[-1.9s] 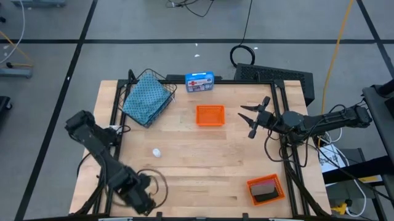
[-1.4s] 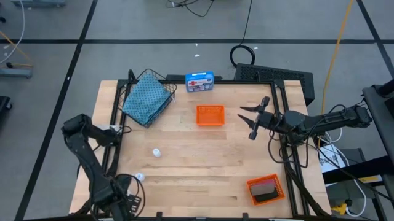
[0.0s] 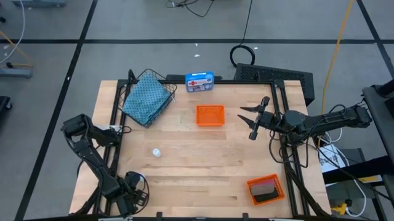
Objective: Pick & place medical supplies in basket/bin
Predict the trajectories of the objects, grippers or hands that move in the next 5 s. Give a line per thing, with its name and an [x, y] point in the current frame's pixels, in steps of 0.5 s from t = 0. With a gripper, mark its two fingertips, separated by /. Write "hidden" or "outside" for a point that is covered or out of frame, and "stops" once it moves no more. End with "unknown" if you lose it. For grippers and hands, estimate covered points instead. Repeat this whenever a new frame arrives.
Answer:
robot's left gripper: [128, 192]/[136, 195] [135, 193]/[141, 196] [162, 180]/[166, 185] [179, 155]/[182, 160] [173, 138]/[175, 144] [178, 133]/[180, 141] [179, 125]/[183, 137] [173, 128]/[180, 138] [171, 131]/[177, 142] [175, 132]/[181, 143] [178, 135]/[181, 140]

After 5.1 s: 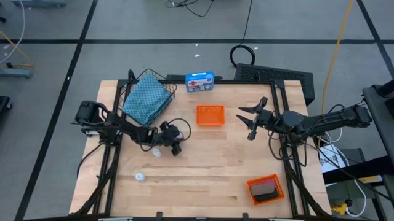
small white bottle: [179, 135] [193, 135] hidden hidden hidden hidden hidden hidden [219, 111] [215, 111] [210, 112]
robot's left gripper: [179, 135]/[182, 139] [193, 134]/[194, 139] [202, 139]/[202, 144] [206, 140]/[206, 146] [207, 137]/[208, 143] [207, 138]/[208, 143] [207, 136]/[208, 145] [202, 127]/[204, 143] [191, 121]/[195, 135] [191, 118]/[196, 131] [191, 117]/[196, 130]
robot's right gripper: [236, 114]/[238, 108] [226, 118]/[227, 111] [210, 140]/[210, 128] [205, 143]/[205, 132] [203, 144]/[203, 133] [204, 142]/[204, 135] [205, 141]/[205, 136] [209, 128]/[209, 122] [215, 111]/[217, 107] [211, 113]/[212, 109] [210, 114]/[211, 110]

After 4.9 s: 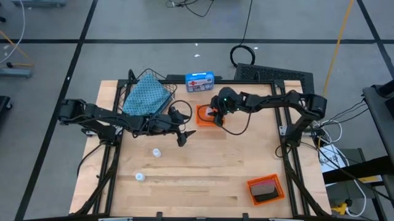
small white bottle: [156, 153] [156, 153] [156, 153] [156, 153] [156, 153] [156, 153] [156, 153] [156, 153] [157, 153] [158, 152] [163, 147]
robot's left gripper: [191, 117]/[196, 131] [191, 118]/[196, 130] [191, 118]/[196, 130] [190, 118]/[196, 131] [173, 120]/[179, 132] [153, 138]/[158, 149] [142, 147]/[147, 155] [149, 147]/[151, 157] [155, 151]/[157, 160] [158, 149]/[160, 157] [164, 148]/[165, 153]
robot's right gripper: [208, 112]/[209, 108] [210, 114]/[211, 110] [211, 116]/[213, 111] [210, 116]/[212, 109] [214, 109]/[215, 101] [217, 108]/[219, 100] [218, 112]/[220, 104] [215, 113]/[216, 105] stops

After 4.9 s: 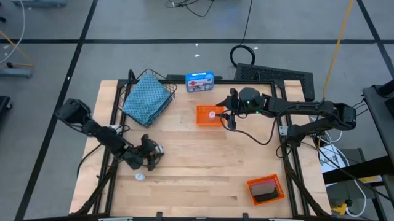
small white bottle: [159, 150] [176, 134] [199, 142] [211, 137] [215, 134] [216, 134] [217, 133] [213, 121] [206, 114] [203, 116] [204, 118]
robot's left gripper: [161, 150]/[162, 155] [180, 134]/[182, 139] [202, 142]/[203, 148] [215, 139]/[215, 145] [216, 135]/[217, 140] [217, 135]/[218, 141] [217, 133]/[218, 144] [196, 120]/[197, 134] [185, 114]/[189, 126] stops
robot's right gripper: [215, 114]/[216, 105] [211, 121]/[211, 112] [213, 132]/[213, 120] [213, 141]/[213, 129] [213, 140]/[213, 129] [214, 138]/[214, 130] [214, 136]/[214, 131] [213, 126]/[214, 121] [204, 115]/[205, 110] [198, 116]/[199, 112] [200, 118]/[201, 113]

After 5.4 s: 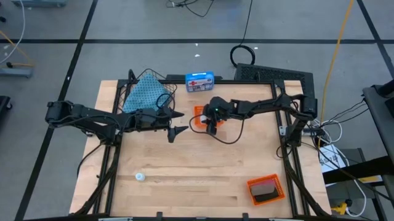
small white bottle: [140, 177] [140, 177] [140, 177] [140, 177] [140, 177] [140, 177] [140, 177] [140, 177] [139, 180] [143, 176] [163, 157]
robot's left gripper: [185, 115]/[189, 127] [185, 115]/[189, 127] [185, 115]/[189, 127] [172, 138]/[172, 151] [138, 156]/[142, 166] [124, 169]/[129, 178] [135, 175]/[139, 184] [144, 169]/[146, 178] [142, 177]/[144, 186] [141, 178]/[142, 184] [164, 152]/[165, 157]
robot's right gripper: [202, 120]/[203, 116] [203, 121]/[204, 116] [203, 122]/[204, 114] [207, 115]/[208, 106] [209, 114]/[210, 105] [210, 118]/[211, 109] [209, 120]/[209, 111] stops

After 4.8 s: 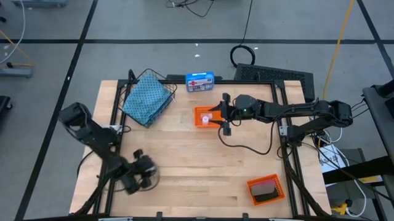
small white bottle: [150, 168] [181, 141] [195, 146] [198, 148] [198, 149] [198, 148] [198, 148] [198, 148] [203, 137] [208, 125] [214, 114]
robot's left gripper: [151, 164]/[153, 169] [185, 141]/[186, 146] [197, 149]/[197, 154] [197, 147]/[198, 155] [193, 136]/[194, 149] [183, 126]/[185, 139] stops
robot's right gripper: [208, 120]/[209, 111] [207, 118]/[207, 108] [207, 118]/[207, 108] [206, 118]/[207, 108] [206, 121]/[206, 112] [201, 148]/[200, 138] [197, 153]/[197, 142] [198, 151]/[197, 144] [197, 149]/[197, 144] [201, 140]/[201, 135] [212, 116]/[214, 111]

